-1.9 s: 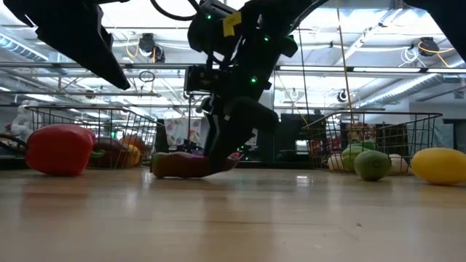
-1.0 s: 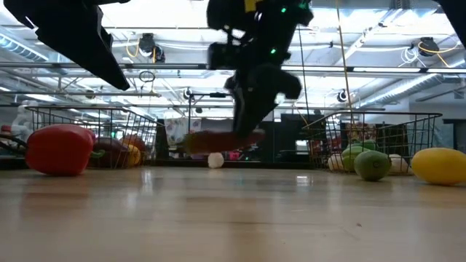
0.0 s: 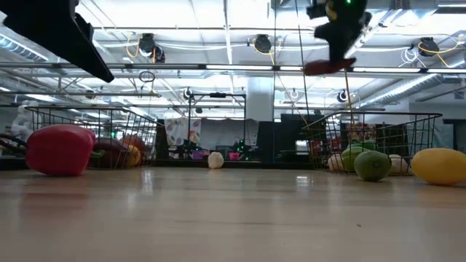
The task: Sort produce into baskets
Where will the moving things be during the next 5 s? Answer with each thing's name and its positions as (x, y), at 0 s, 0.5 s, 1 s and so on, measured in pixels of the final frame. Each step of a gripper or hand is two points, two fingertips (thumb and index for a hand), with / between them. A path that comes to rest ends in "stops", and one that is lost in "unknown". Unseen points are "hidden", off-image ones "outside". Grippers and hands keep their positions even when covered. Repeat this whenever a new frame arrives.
long red chili pepper: (329, 67) (353, 114) (360, 123) hidden hidden hidden hidden hidden hidden hidden hidden
robot's left gripper: (111, 80)/(102, 75) (118, 73)/(114, 71) (119, 73)/(114, 72) (113, 75)/(106, 74) (78, 70)/(53, 60) (35, 68)/(15, 66) (15, 98)/outside (10, 104)/outside (6, 126)/outside (18, 131)/(6, 142) (34, 130)/(26, 143)
robot's right gripper: (331, 65)/(335, 62) (354, 113)/(358, 109) (362, 124)/(367, 119) (347, 97)/(358, 89) outside/(279, 4) (174, 8)/(184, 21) (130, 108)/(142, 107) (118, 131)/(127, 127) (112, 141)/(120, 137) (108, 151)/(116, 146) (105, 150)/(113, 145)

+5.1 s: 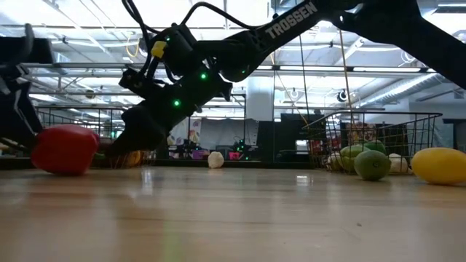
red bell pepper: (65, 150) (68, 150) (71, 150) (73, 150) (75, 150) (74, 150) (74, 150) (80, 151) stops
robot's left gripper: (38, 130)/(30, 143) (50, 133)/(43, 147) (56, 132)/(48, 146) (57, 132)/(46, 147) (64, 128)/(51, 145) (67, 127)/(51, 145) (69, 127)/(53, 145) (68, 106)/(56, 117) (42, 95)/(37, 108) (41, 104)/(42, 114) (47, 127)/(48, 136)
robot's right gripper: (107, 152)/(114, 147) (109, 151)/(117, 147) (106, 150)/(113, 146) (110, 153)/(117, 150) (107, 154)/(113, 151) (107, 153)/(111, 151) (105, 146)/(106, 146) (111, 150)/(111, 150) (117, 154)/(119, 154) (107, 144)/(115, 145) (104, 148)/(111, 150)

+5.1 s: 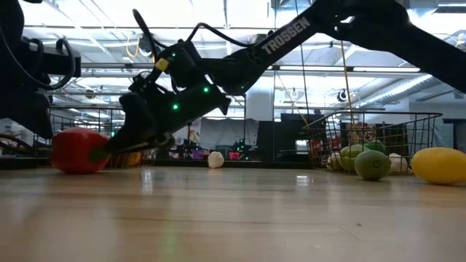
red bell pepper: (81, 151) (87, 151) (87, 151) (89, 151) (94, 151) (98, 151) (162, 110) (257, 74) (315, 81) (338, 120) (337, 139)
robot's left gripper: (47, 127)/(48, 136) (53, 130)/(53, 138) (56, 129)/(56, 137) (56, 129)/(56, 137) (57, 129)/(57, 137) (56, 114)/(56, 123) (87, 62)/(90, 65) (110, 42)/(112, 46) (136, 44)/(137, 46) (143, 51)/(144, 55) (155, 54)/(155, 57)
robot's right gripper: (103, 149)/(111, 151) (108, 152)/(114, 155) (108, 152)/(109, 153) (106, 151)/(112, 155) (111, 155)/(113, 156) (119, 152)/(119, 152) (178, 104)/(178, 104) (285, 53)/(285, 53) (330, 72)/(330, 72) (355, 114)/(355, 114) (349, 118)/(351, 116)

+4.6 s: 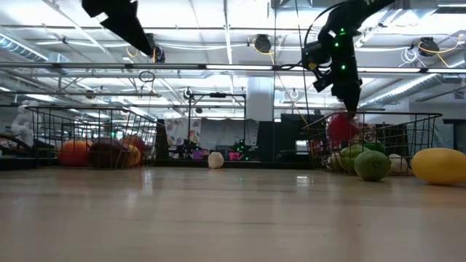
red bell pepper: (342, 128) (335, 142) (328, 156) stops
robot's left gripper: (147, 51)/(147, 54) (155, 54)/(155, 56) (163, 51)/(165, 54) (186, 35)/(188, 35) (185, 72)/(186, 75) (195, 81)/(199, 82) (192, 81)/(198, 82) (207, 99)/(217, 98) (220, 116)/(231, 115) (218, 130)/(229, 129) (209, 136)/(229, 136)
robot's right gripper: (352, 117)/(353, 116) (348, 115)/(349, 113) (320, 27)/(323, 31) (310, 45)/(311, 51) (307, 60)/(308, 65) (307, 60)/(307, 64) (280, 66)/(282, 68) (284, 29)/(286, 34) (295, 28)/(297, 31) (308, 35)/(310, 39) (309, 29)/(311, 33)

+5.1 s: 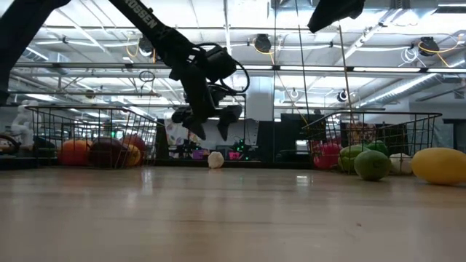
human hand: outside outside outside outside outside outside outside outside (244, 7)/(278, 49) (232, 23)/(276, 74) (237, 44)/(291, 105)
robot's left gripper: (206, 137)/(226, 138) (200, 150)/(220, 152) (202, 157)/(222, 159) (200, 158)/(219, 160) (200, 158)/(219, 160) (191, 124)/(205, 134) (166, 41)/(180, 46) (145, 53)/(157, 61) (143, 53)/(156, 61) (148, 49)/(160, 56) (153, 44)/(165, 51)
robot's right gripper: (308, 28)/(310, 32) (305, 24)/(306, 28) (305, 25)/(306, 28) (305, 25)/(306, 28) (304, 25)/(306, 28) (286, 51)/(290, 50) (240, 70)/(243, 70) (220, 114)/(221, 112) (220, 140)/(220, 135) (212, 142)/(216, 139) (211, 144)/(216, 143)

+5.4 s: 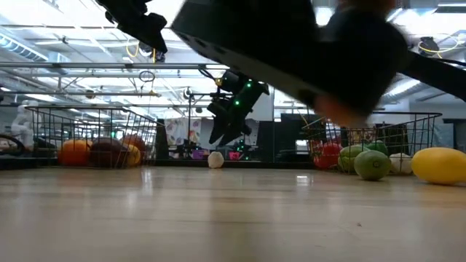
robot's left gripper: (153, 44)/(166, 51) (157, 56)/(170, 62) (160, 84)/(173, 94) (181, 120)/(193, 128) (195, 125)/(208, 129) (207, 142)/(222, 144) (200, 162)/(218, 165) (202, 158)/(219, 162) (203, 159)/(220, 161) (206, 159)/(218, 161) (206, 163)/(216, 163)
robot's right gripper: (210, 143)/(218, 146) (223, 137)/(234, 139) (225, 132)/(236, 129) (269, 129)/(275, 124) (271, 66)/(281, 66) (277, 7)/(287, 14) outside/(284, 4) outside/(282, 2) outside/(278, 0) stops

